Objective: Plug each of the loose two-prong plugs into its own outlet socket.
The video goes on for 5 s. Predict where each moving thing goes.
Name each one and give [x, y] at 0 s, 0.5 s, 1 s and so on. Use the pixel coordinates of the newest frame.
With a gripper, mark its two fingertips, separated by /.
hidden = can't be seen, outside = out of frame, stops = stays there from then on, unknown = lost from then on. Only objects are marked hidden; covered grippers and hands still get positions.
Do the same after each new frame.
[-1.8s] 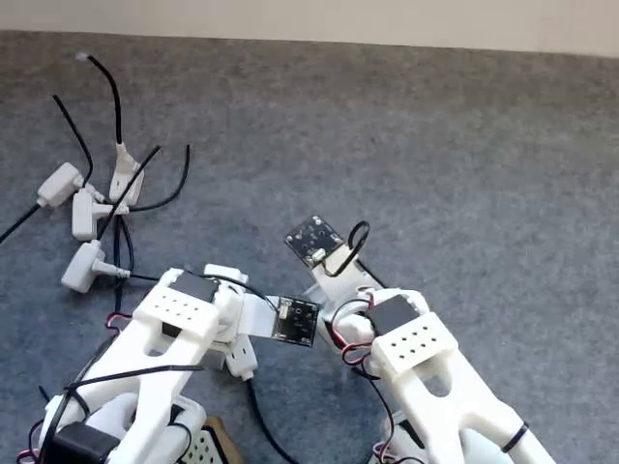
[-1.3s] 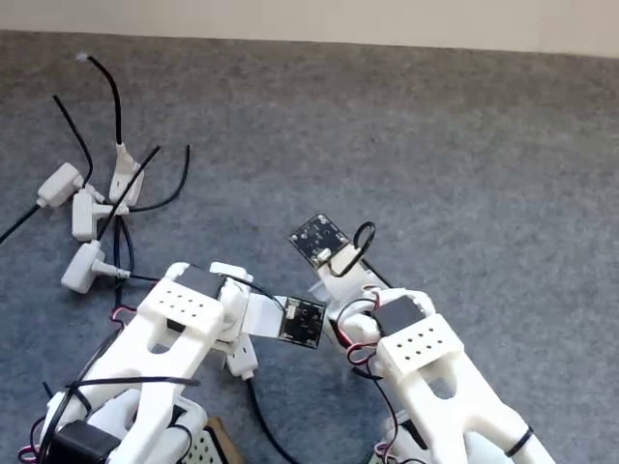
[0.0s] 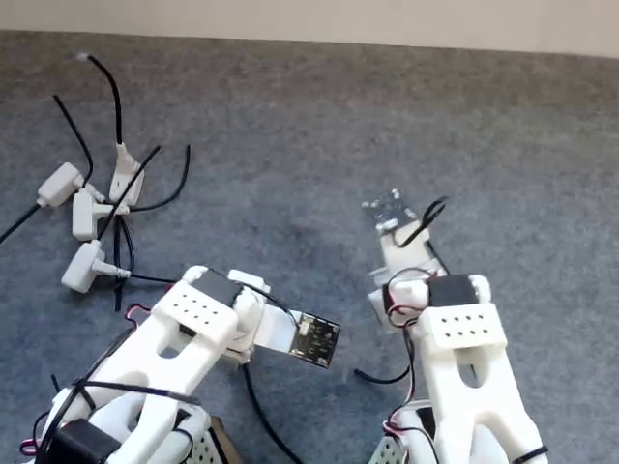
white outlet socket with black cord: [240, 339] hidden hidden hidden [230, 311] stops
white two-prong plug with black cord: [383, 278] [386, 272] [369, 275] [352, 278] [325, 280] [266, 272] [254, 249] [243, 263] [237, 285] [241, 282] [252, 278]
left gripper: [226, 338]/[252, 333] [225, 312]/[240, 289] [206, 304]/[203, 276] [187, 295]/[165, 263] [155, 284]/[118, 253] [84, 263]/[42, 248] [107, 234]/[52, 221] [214, 234]/[137, 220] [228, 267]/[154, 257] [233, 265]/[164, 266] [236, 273]/[171, 264]
right gripper: [376, 284]/[392, 276] [379, 277]/[395, 270] [363, 281]/[378, 272] [347, 284]/[361, 275] [320, 287]/[333, 275] [263, 280]/[275, 266] [252, 259]/[264, 245] [241, 272]/[252, 258] [234, 294]/[245, 279] [238, 291]/[249, 276] [249, 286]/[260, 272]

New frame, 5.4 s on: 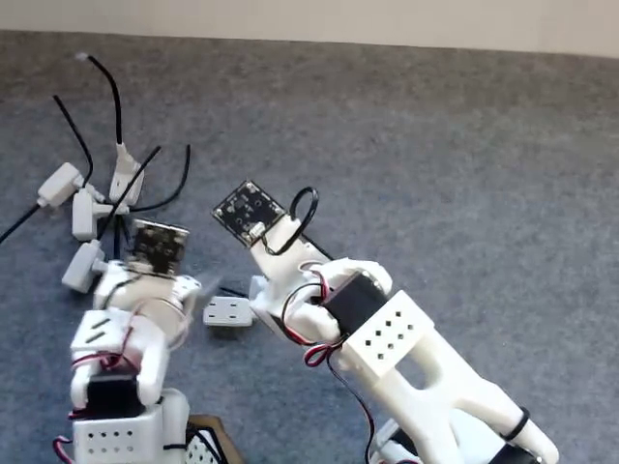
white outlet socket with black cord: [230, 311] [230, 311] [230, 311] [230, 311] [230, 311] [230, 311] [230, 310] [229, 306] [229, 325] [229, 330] [230, 321]
white two-prong plug with black cord: [262, 290] hidden hidden hidden hidden hidden hidden [232, 292] [233, 343] [233, 356] [237, 346]
left gripper: [221, 276]/[155, 259] [143, 206]/[68, 198] [64, 197]/[10, 203] [45, 194]/[0, 206] [42, 192]/[0, 205] [48, 196]/[0, 206] [73, 193]/[14, 194] [124, 241]/[82, 204] [178, 297]/[156, 241] [209, 348]/[202, 287] [222, 346]/[221, 304]
right gripper: [258, 298]/[270, 284] [257, 306]/[269, 292] [237, 302]/[249, 288] [227, 305]/[238, 292] [225, 306]/[237, 293] [225, 307]/[237, 294] [225, 309]/[240, 292] [280, 257]/[307, 230] [361, 285]/[399, 264] [376, 309]/[415, 288] [375, 315]/[413, 294]

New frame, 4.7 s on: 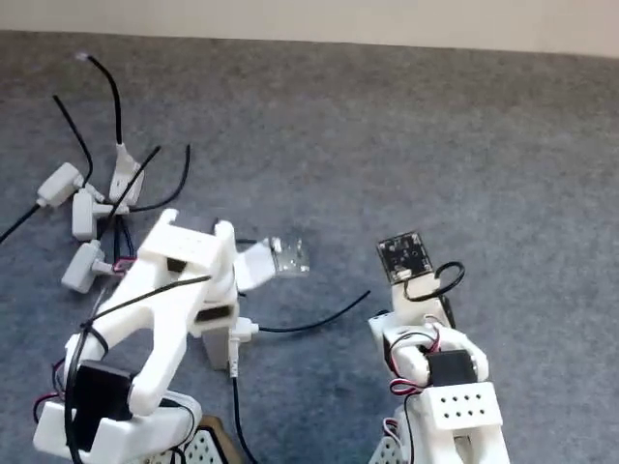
white outlet socket with black cord: [229, 330] [230, 315] [176, 227] [156, 195] [159, 199] stops
white two-prong plug with black cord: [233, 356] [239, 339] [193, 245] [176, 209] stops
left gripper: [219, 368]/[219, 306] [224, 331]/[222, 303] [176, 243]/[164, 219] [149, 192]/[131, 172] [137, 165]/[113, 150] [134, 136]/[112, 128] [133, 164]/[115, 160] [161, 232]/[148, 230] [173, 278]/[161, 276] [169, 287]/[157, 285] [169, 289]/[158, 287]
right gripper: [375, 315]/[413, 294] [375, 315]/[413, 294] [375, 315]/[413, 294] [382, 309]/[420, 290] [392, 300]/[431, 284] [399, 288]/[437, 278] [400, 284]/[440, 276] [399, 305]/[437, 291] [397, 325]/[433, 307] stops

